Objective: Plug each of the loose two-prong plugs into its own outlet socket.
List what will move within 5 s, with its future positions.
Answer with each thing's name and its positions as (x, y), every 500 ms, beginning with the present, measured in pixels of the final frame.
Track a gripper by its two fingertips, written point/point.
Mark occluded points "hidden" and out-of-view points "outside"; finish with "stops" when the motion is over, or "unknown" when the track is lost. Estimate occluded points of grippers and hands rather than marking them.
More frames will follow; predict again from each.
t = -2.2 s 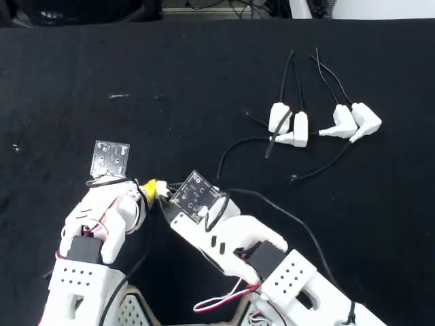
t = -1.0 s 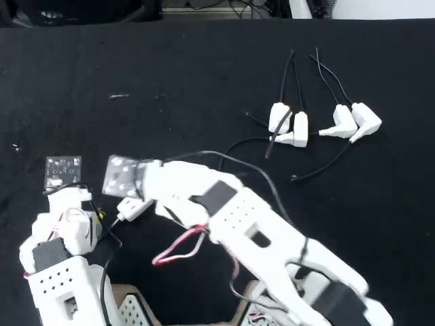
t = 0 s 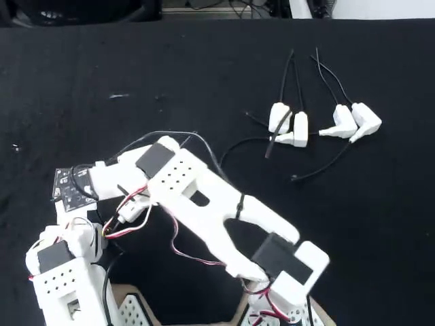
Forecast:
white plug and socket with black cords: (135, 206) (135, 206) (134, 206) (133, 206) (130, 204) (128, 203) (123, 198) (118, 192) (114, 192) stops
left gripper: (106, 229)/(95, 226) (87, 235)/(78, 239) (81, 235)/(74, 240) (75, 236)/(70, 241) stops
right gripper: (141, 210)/(142, 196) (141, 210)/(142, 196) (140, 209)/(141, 195) (139, 209)/(140, 195) (137, 206)/(139, 192) (135, 205)/(137, 192) (132, 199)/(135, 186) (129, 194)/(133, 181) (125, 191)/(129, 178) (122, 190)/(127, 177) (120, 189)/(125, 177)

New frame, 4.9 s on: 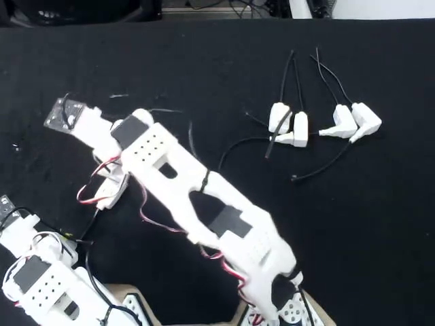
white plug and socket with black cords: (113, 192) (113, 192) (110, 194) (106, 197) (102, 199) (100, 201) (99, 202) (106, 198) (121, 187) (127, 179) (127, 179)
left gripper: (75, 236)/(70, 241) (75, 236)/(70, 241) (75, 236)/(70, 241) (75, 236)/(70, 241) (75, 236)/(70, 241) (71, 228)/(65, 233) (59, 224)/(53, 230) (68, 232)/(61, 235) (111, 211)/(99, 210) (124, 177)/(109, 183) (84, 192)/(70, 200)
right gripper: (120, 189)/(126, 177) (117, 189)/(123, 177) (113, 199)/(119, 187) (111, 201)/(117, 190) (110, 202)/(117, 191) (110, 202)/(116, 191) (107, 202)/(114, 189) (121, 181)/(130, 169) (162, 146)/(176, 133) (192, 171)/(209, 153) (166, 194)/(178, 177)

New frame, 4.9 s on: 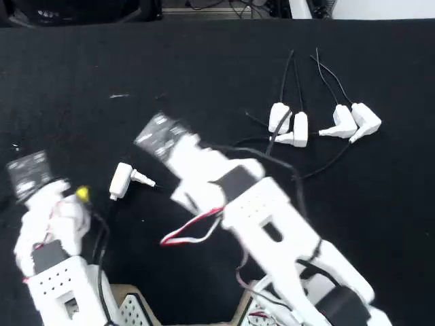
white plug and socket with black cords: (127, 179) (127, 179) (128, 177) (139, 173) (172, 186) (166, 208) (166, 212) (168, 214) (170, 215) (173, 217) (179, 207)
left gripper: (86, 188)/(71, 197) (77, 206)/(67, 214) (75, 216)/(68, 222) (83, 209)/(73, 214) (96, 187)/(80, 194) (132, 176)/(119, 180) (157, 183)/(144, 186) (161, 189)/(148, 191) (130, 210)/(119, 212) (91, 234)/(83, 237) (82, 245)/(76, 249)
right gripper: (171, 196)/(184, 178) (147, 190)/(157, 175) (135, 184)/(143, 172) (146, 181)/(154, 169) (178, 192)/(186, 181) (172, 209)/(179, 198) (171, 213)/(179, 202) (172, 214)/(180, 203) (175, 219)/(181, 207) (178, 225)/(181, 212) (181, 216)/(187, 204)

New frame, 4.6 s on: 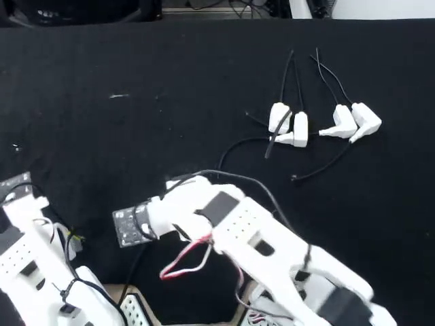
white plug and socket with black cords: (173, 217) (181, 204) (189, 191) (304, 137) (366, 135) (390, 159) (391, 161) hidden (391, 161) stops
left gripper: (83, 239)/(76, 242) (82, 247)/(76, 250) (82, 254)/(75, 258) (94, 250)/(87, 253) (102, 249)/(95, 253) (100, 245)/(93, 249) (91, 221)/(82, 225) (101, 205)/(88, 206) (116, 209)/(103, 207) (124, 218)/(114, 217) (128, 225)/(120, 225)
right gripper: (179, 226)/(181, 213) (182, 213)/(188, 202) (186, 200)/(195, 192) (296, 139)/(307, 136) (356, 133)/(369, 135) (384, 152)/(399, 154) (403, 129)/(421, 134) (377, 123)/(396, 126) (313, 153)/(332, 152) (286, 186)/(304, 183) (287, 206)/(303, 205)

